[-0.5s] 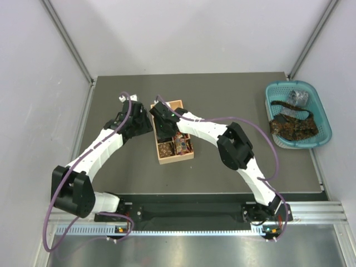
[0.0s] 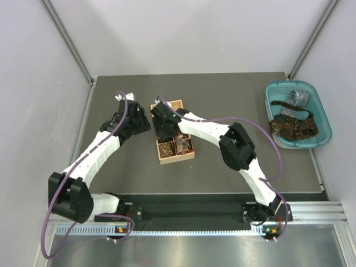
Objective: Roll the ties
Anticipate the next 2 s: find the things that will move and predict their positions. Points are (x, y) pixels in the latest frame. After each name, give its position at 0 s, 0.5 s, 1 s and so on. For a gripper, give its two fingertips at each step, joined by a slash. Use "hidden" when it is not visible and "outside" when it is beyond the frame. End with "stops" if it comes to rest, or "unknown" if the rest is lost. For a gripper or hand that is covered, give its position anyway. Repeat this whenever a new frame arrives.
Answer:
robot's left gripper: (140, 128)/(149, 125) (138, 127)/(147, 124) (138, 127)/(147, 124) (139, 128)/(148, 125) (135, 134)/(151, 129)
robot's right gripper: (159, 138)/(169, 136) (156, 131)/(168, 129) (160, 129)/(167, 128) (161, 132)/(167, 131) (172, 125)/(192, 118)

